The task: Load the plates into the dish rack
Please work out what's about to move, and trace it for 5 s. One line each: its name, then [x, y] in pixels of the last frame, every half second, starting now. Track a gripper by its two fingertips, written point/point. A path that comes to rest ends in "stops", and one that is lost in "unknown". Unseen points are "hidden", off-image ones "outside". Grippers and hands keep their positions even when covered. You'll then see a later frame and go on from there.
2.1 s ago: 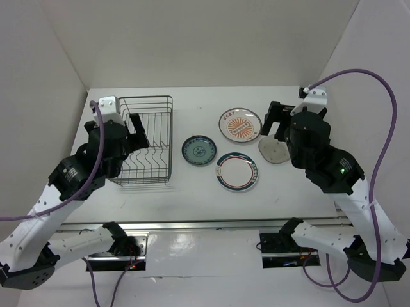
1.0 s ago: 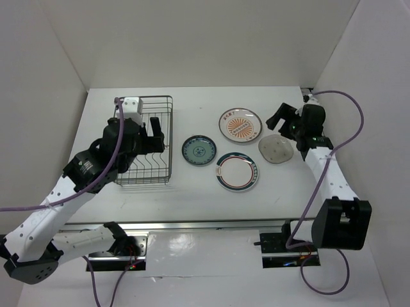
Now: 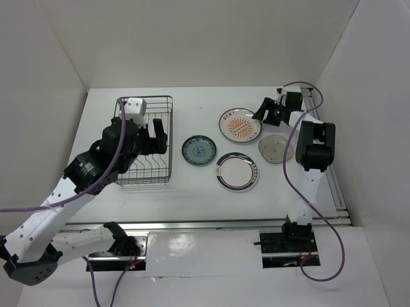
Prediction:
orange sunburst plate: [240, 125] [240, 125] [240, 123] [239, 110] [226, 98] [211, 109] [209, 114] [184, 113] [127, 98] [106, 127] [115, 135]
robot's left gripper: [140, 133]/[166, 135] [141, 133]/[167, 135] [140, 133]/[166, 134] [143, 132]/[169, 134] [171, 127]/[193, 130] [172, 120]/[188, 122] [186, 123]/[194, 126] [185, 124]/[186, 124] [120, 111]/[122, 111] [93, 144]/[96, 144] [101, 144]/[104, 144]
robot's right gripper: [252, 117]/[263, 121] [252, 119]/[259, 122] [258, 121]/[258, 121] [259, 113]/[259, 113] [238, 88]/[238, 88] [239, 99]/[239, 99] [230, 101]/[230, 101] [218, 108]/[225, 102] [221, 112]/[235, 109] stops

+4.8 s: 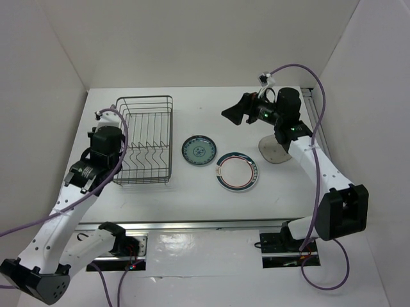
orange sunburst plate: [111, 133] [121, 139] [120, 143] [120, 144] [121, 146] stops
robot's left gripper: [98, 143]/[100, 143] [110, 146]/[112, 146] [104, 147]/[107, 147] [105, 150]/[107, 150] [109, 151]/[111, 151] [108, 153]/[114, 152] [94, 147]/[116, 142] [112, 137]/[138, 139] [141, 140]/[161, 149] stops
robot's right gripper: [222, 112]/[235, 108] [222, 113]/[235, 109] [222, 113]/[235, 109] [222, 114]/[235, 109] [222, 114]/[235, 109] [222, 114]/[235, 110] [221, 116]/[235, 112] [221, 131]/[236, 128] [216, 135]/[227, 133] [211, 143]/[218, 141] [210, 144]/[212, 143]

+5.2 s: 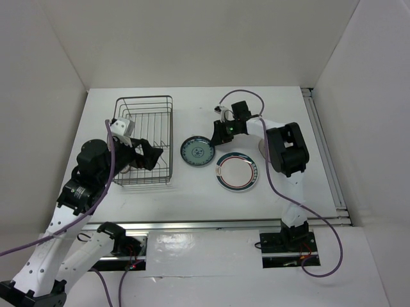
small blue patterned plate: [197, 151] [200, 150] [202, 128] [190, 124] [178, 135] [168, 136] [138, 138] [132, 140] [137, 143] [141, 145] [145, 146]
robot's left gripper: [141, 140]/[162, 149] [138, 139]/[160, 146] [141, 141]/[163, 145] [142, 134]/[162, 136] [151, 135]/[166, 138] [152, 136]/[154, 136] [126, 142]/[128, 141] [120, 142]/[122, 141] [124, 143]/[126, 143] [128, 145]/[129, 144] [130, 145]/[135, 144]
robot's right gripper: [210, 146]/[212, 145] [210, 146]/[210, 146] [219, 116]/[219, 116] [207, 119]/[207, 119] [194, 124]/[194, 124] [182, 132]/[190, 124] [185, 129]/[198, 124] [191, 133]/[203, 128] [196, 136]/[208, 132] [200, 137]/[211, 133] [203, 142]/[215, 139]

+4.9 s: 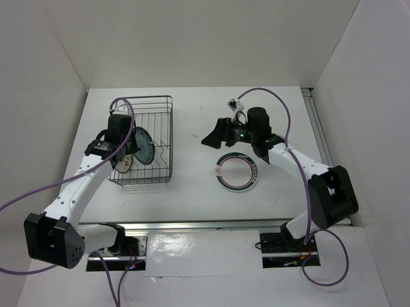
small blue patterned plate: [144, 146] [152, 151] stops
white plate with green and red rim: [237, 171] [237, 171] [237, 171] [237, 171] [237, 171] [231, 169] [226, 170] [226, 169] [224, 162] [207, 166] [196, 165]
robot's left gripper: [130, 146]/[134, 145] [125, 142]/[145, 139] [124, 138]/[146, 136] [136, 141]/[155, 139] [140, 141]/[159, 141] [142, 141]/[160, 142] [144, 142]/[162, 142] [150, 142]/[166, 144] [162, 143]/[174, 148] [166, 144]/[177, 148] [171, 148]/[180, 151]
robot's right gripper: [202, 141]/[214, 137] [208, 139]/[222, 136] [236, 162]/[256, 166] [247, 185]/[265, 194] [241, 180]/[257, 189] [245, 181]/[247, 183] [244, 179]/[245, 180] [244, 175]/[244, 176] [243, 167]/[243, 167] [228, 165]/[228, 165] [219, 160]/[220, 160]

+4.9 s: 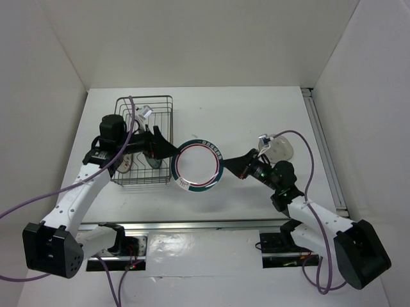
white plate with green and red rim: [197, 166] [189, 163] [160, 141] [127, 130] [115, 130] [125, 136] [129, 139] [132, 143] [134, 149] stops
robot's left gripper: [171, 148]/[180, 151] [177, 151]/[177, 151] [147, 136]/[148, 136] [112, 124]/[113, 124] [106, 123]/[106, 122] [117, 129]/[118, 129] [120, 132]/[121, 132] [123, 133]/[126, 134] [116, 135]/[140, 137] [111, 126]/[137, 125] [161, 131]/[178, 138]
robot's right gripper: [221, 161]/[221, 160] [213, 155]/[214, 155] [209, 157]/[218, 153] [209, 160]/[220, 155] [209, 160]/[220, 154] [210, 161]/[221, 154] [210, 162]/[222, 155] [211, 163]/[223, 156] [213, 163]/[225, 156] [246, 152]/[264, 161] [274, 161]/[286, 177]

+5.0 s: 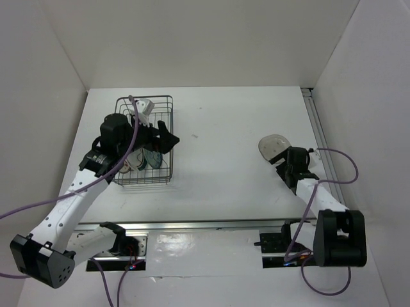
translucent grey glass plate: [276, 149] [275, 148] [272, 147] [255, 151] [215, 147] [198, 147] [184, 137] [165, 125] [145, 124] [144, 125] [151, 131]
robot's left gripper: [161, 131]/[178, 138] [168, 133]/[183, 141] [165, 132]/[182, 139] [163, 132]/[181, 137] [169, 137]/[185, 140] [176, 140]/[189, 143] [181, 141]/[181, 141] [145, 122]/[145, 122] [128, 125]/[128, 125] [125, 114]/[125, 114] [137, 128]/[137, 128]
robot's right gripper: [274, 161]/[286, 177] [277, 151]/[286, 163] [286, 156]/[286, 156] [272, 157]/[272, 157] [228, 146]/[228, 146] [214, 144]/[214, 144] [208, 139]/[215, 138] [208, 141]/[223, 138] [217, 142]/[232, 140] [222, 141]/[236, 140] [229, 141]/[243, 141]

